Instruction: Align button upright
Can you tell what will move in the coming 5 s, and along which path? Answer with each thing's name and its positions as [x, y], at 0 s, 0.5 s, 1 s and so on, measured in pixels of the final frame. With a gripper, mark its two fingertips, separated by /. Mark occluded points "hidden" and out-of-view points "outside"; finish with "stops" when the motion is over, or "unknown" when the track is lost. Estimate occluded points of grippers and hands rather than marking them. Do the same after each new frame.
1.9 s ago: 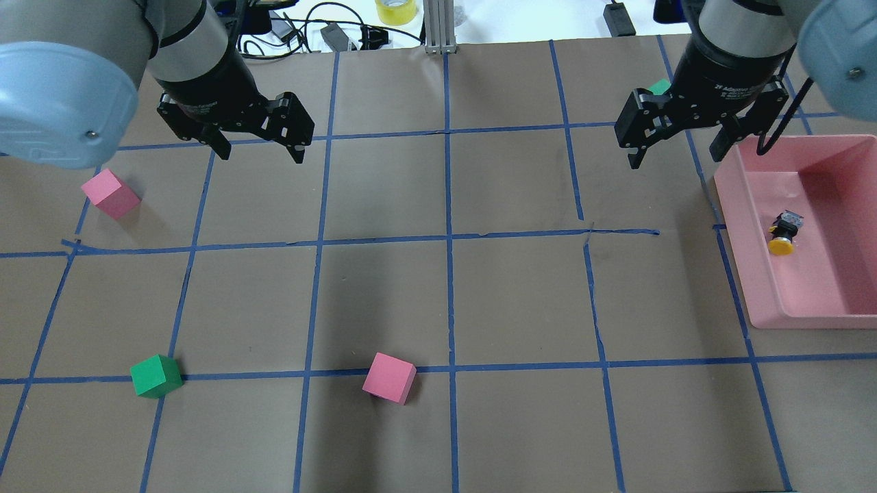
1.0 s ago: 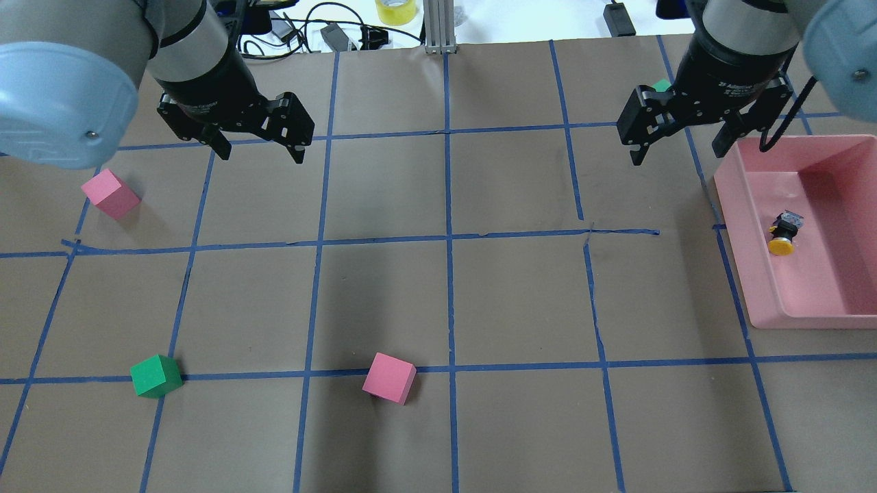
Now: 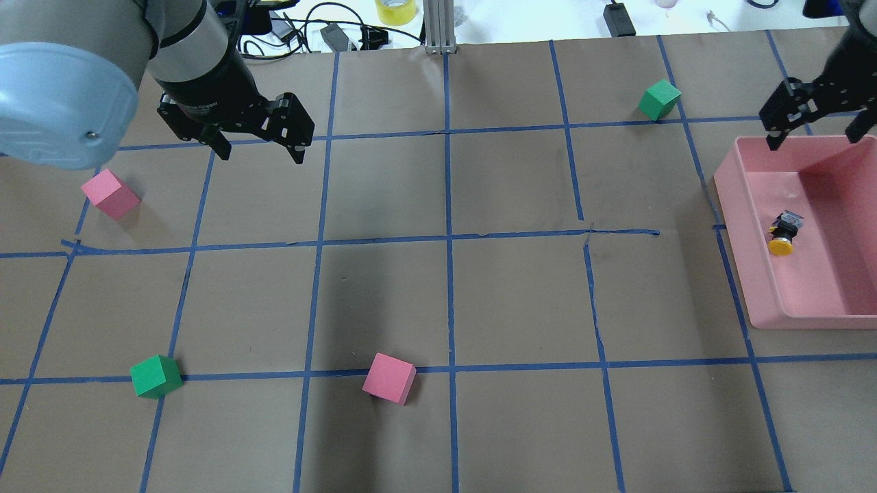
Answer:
yellow-capped black push button: [784, 233] [784, 233] [784, 233] [784, 233] [784, 233] [784, 233] [801, 219] [822, 201] [800, 183] [681, 162] [561, 142]
robot's right gripper: [770, 142]/[845, 135] [815, 169]/outside [796, 200]/[856, 204] [775, 220]/[831, 231] [765, 233]/[819, 244] [761, 238]/[813, 249] [775, 245]/[794, 249] [801, 229]/[822, 232] [819, 187]/[842, 189] [714, 154]/[736, 153] [552, 152]/[570, 151]

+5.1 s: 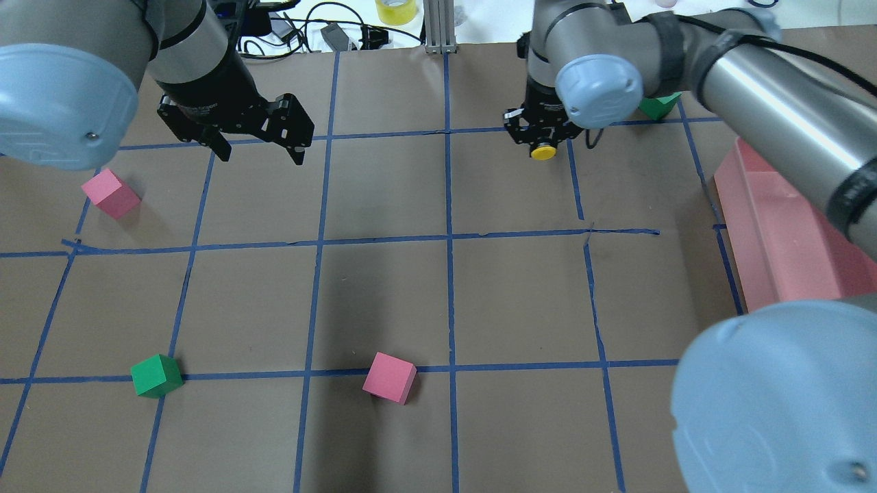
yellow-capped black push button: [543, 138] [460, 163] [433, 181] [436, 189] stops
robot's left gripper: [230, 156]/[298, 159] [231, 157]/[299, 160] [233, 158]/[300, 161] [233, 158]/[300, 161] [233, 159]/[301, 160] [237, 169]/[304, 168] [253, 190]/[317, 187] [294, 207]/[353, 201] [319, 216]/[375, 209] [351, 214]/[403, 206] [380, 219]/[428, 212]
robot's right gripper: [531, 153]/[550, 152] [445, 176]/[461, 176] [427, 195]/[443, 195] [429, 201]/[445, 200] [421, 200]/[454, 198] [422, 174]/[471, 169] [508, 144]/[566, 134] [608, 119]/[677, 104] [621, 114]/[692, 99] [618, 122]/[690, 112] [621, 122]/[694, 112]

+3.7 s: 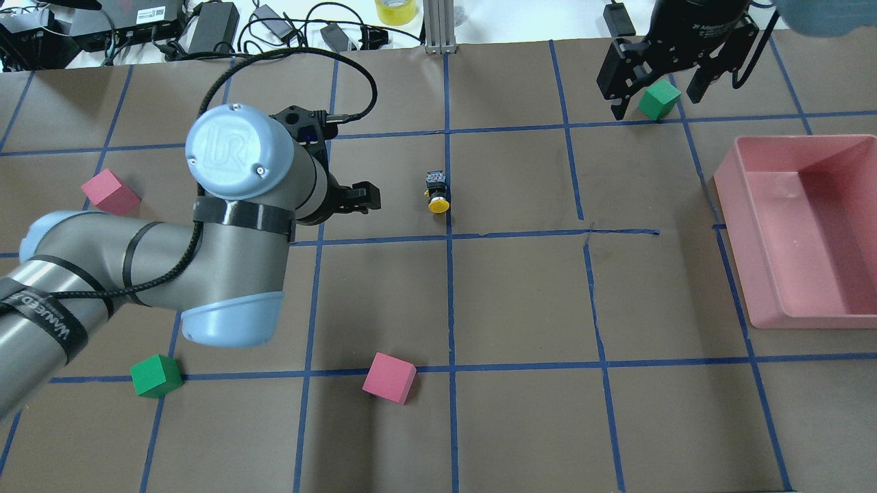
yellow-capped black push button: [437, 193] [437, 193] [437, 193] [437, 193] hidden hidden hidden hidden hidden hidden [417, 162]
robot's left gripper: [305, 212]/[363, 206] [330, 215]/[383, 207] [364, 216]/[415, 209] [390, 217]/[438, 211] [408, 210]/[453, 205] [413, 205]/[457, 200] [418, 206]/[457, 202] [428, 203]/[449, 201] [429, 192]/[449, 189] [417, 164]/[439, 159] [406, 172]/[426, 161]
robot's right gripper: [618, 114]/[689, 99] [620, 118]/[691, 104] [620, 122]/[692, 113] [621, 120]/[694, 110] [620, 120]/[693, 110] [620, 125]/[692, 115] stops

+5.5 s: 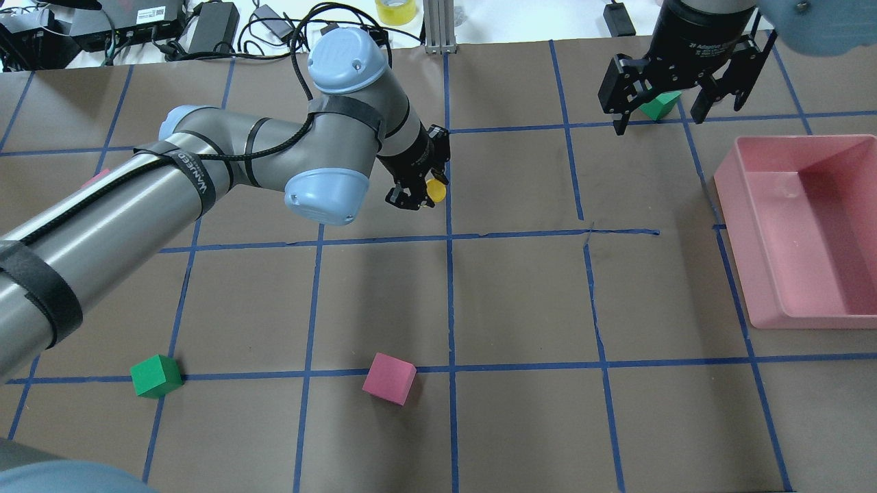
yellow-capped black push button: [432, 190] [446, 211] [449, 220] [453, 222] [448, 223] stops
robot's left gripper: [428, 201]/[441, 182] [451, 223]/[459, 203] [448, 226]/[455, 206] [455, 227]/[462, 208] [451, 232]/[459, 211] [439, 233]/[455, 189] [413, 199]/[434, 151] [352, 194]/[395, 159] [287, 167]/[346, 159] [244, 123]/[314, 120] [231, 135]/[304, 133]

